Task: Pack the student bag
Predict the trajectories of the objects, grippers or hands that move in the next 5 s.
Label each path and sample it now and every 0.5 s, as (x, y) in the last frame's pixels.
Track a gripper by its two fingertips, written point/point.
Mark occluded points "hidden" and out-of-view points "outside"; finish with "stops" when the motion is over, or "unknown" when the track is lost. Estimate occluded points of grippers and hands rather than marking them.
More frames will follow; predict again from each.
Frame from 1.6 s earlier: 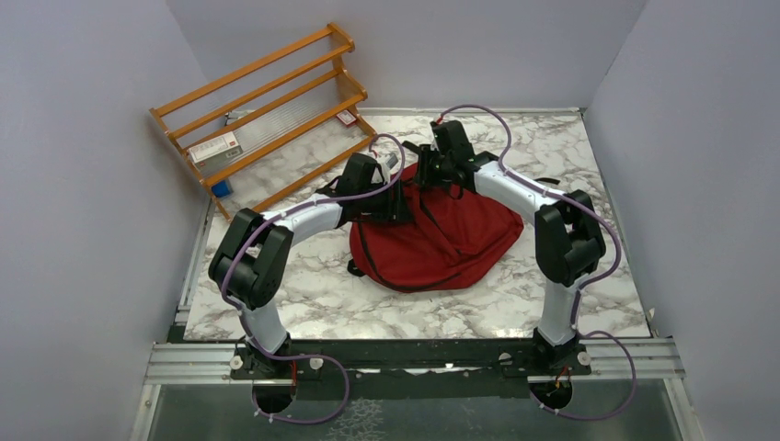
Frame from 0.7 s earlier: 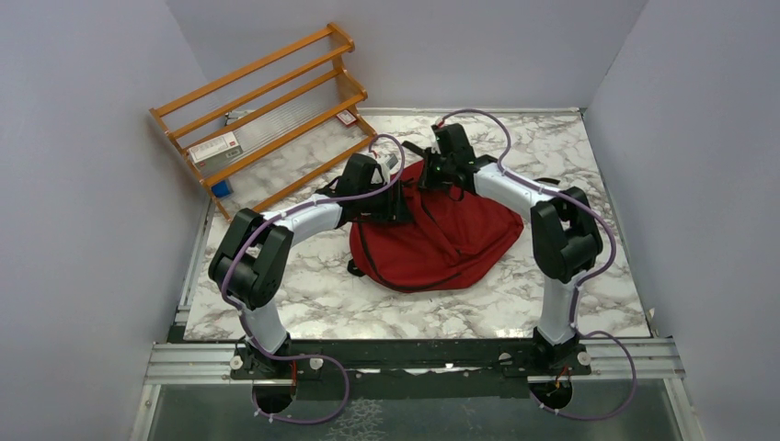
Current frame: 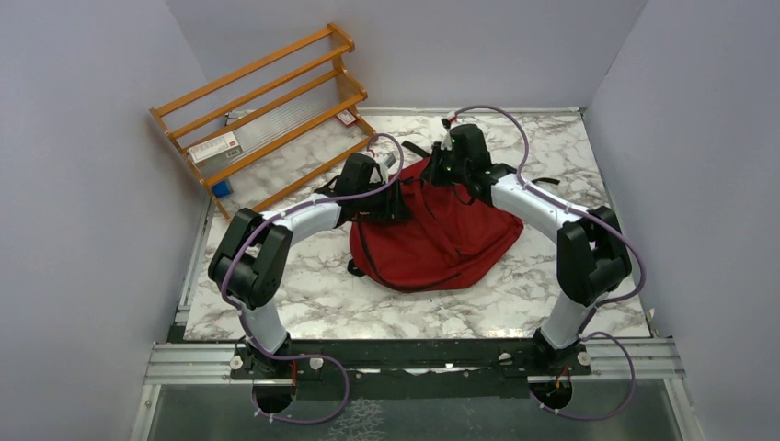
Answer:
robot's left gripper: (400, 217)/(411, 217) (388, 191)/(403, 190) (393, 172)/(408, 168) (405, 183)/(420, 181) (408, 195)/(420, 193) (411, 201)/(412, 200) (413, 206)/(414, 206) (414, 206)/(414, 206) (414, 206)/(414, 206) (414, 206)/(415, 206) (402, 199)/(414, 198)
robot's right gripper: (422, 175)/(422, 175) (430, 181)/(430, 181) (435, 185)/(435, 185) (427, 174)/(435, 176) (431, 177)/(439, 180) (431, 180)/(440, 183) (417, 182)/(426, 185) (413, 183)/(423, 187) (409, 191)/(416, 194) (411, 196)/(412, 197) (413, 196)/(413, 196)

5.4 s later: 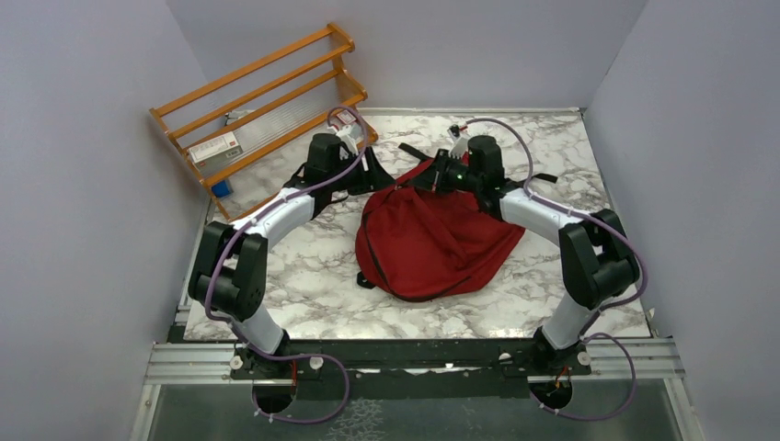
red backpack: (438, 230) (438, 230) (438, 230) (438, 230) (438, 230) (437, 229) (434, 227) (428, 223) (424, 218) stops
robot's left gripper: (381, 183)/(395, 181) (384, 173)/(398, 183) (411, 182)/(417, 205) (413, 188)/(416, 203) (419, 193)/(419, 193) (414, 193)/(414, 193) (408, 190)/(408, 190) (401, 180)/(401, 180) (404, 176)/(404, 176) (399, 167)/(404, 173) (359, 123)/(374, 131)
robot's right gripper: (409, 183)/(409, 183) (419, 180)/(419, 180) (418, 182)/(418, 182) (418, 183)/(418, 183) (418, 185)/(418, 185) (427, 189)/(427, 189) (431, 209)/(431, 209) (440, 227)/(440, 227) (447, 243)/(447, 243) (457, 240)/(460, 240) (463, 217)/(477, 217)

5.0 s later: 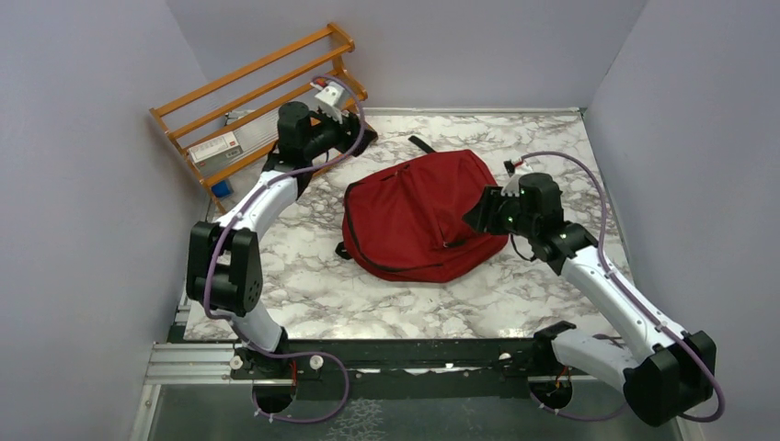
red backpack: (424, 216) (424, 216) (424, 216) (424, 216) (430, 217) (467, 201) (488, 171) (469, 183) (458, 192) stops
robot's left gripper: (360, 123)/(375, 132) (304, 139)/(322, 136) (292, 142)/(311, 140) (293, 147)/(312, 144) (294, 148)/(313, 145) (297, 153)/(316, 149) (300, 155)/(318, 151) (310, 167)/(330, 163) (304, 148)/(332, 146) (275, 152)/(309, 148) (270, 165)/(306, 160)
robot's right gripper: (463, 217)/(477, 217) (390, 219)/(409, 215) (343, 224)/(369, 212) (349, 237)/(369, 224) (373, 233)/(373, 233) (448, 191)/(448, 191) (463, 121)/(463, 121) (418, 177)/(422, 175) (451, 176)/(477, 170) (502, 182)/(538, 185) (524, 188)/(561, 199)

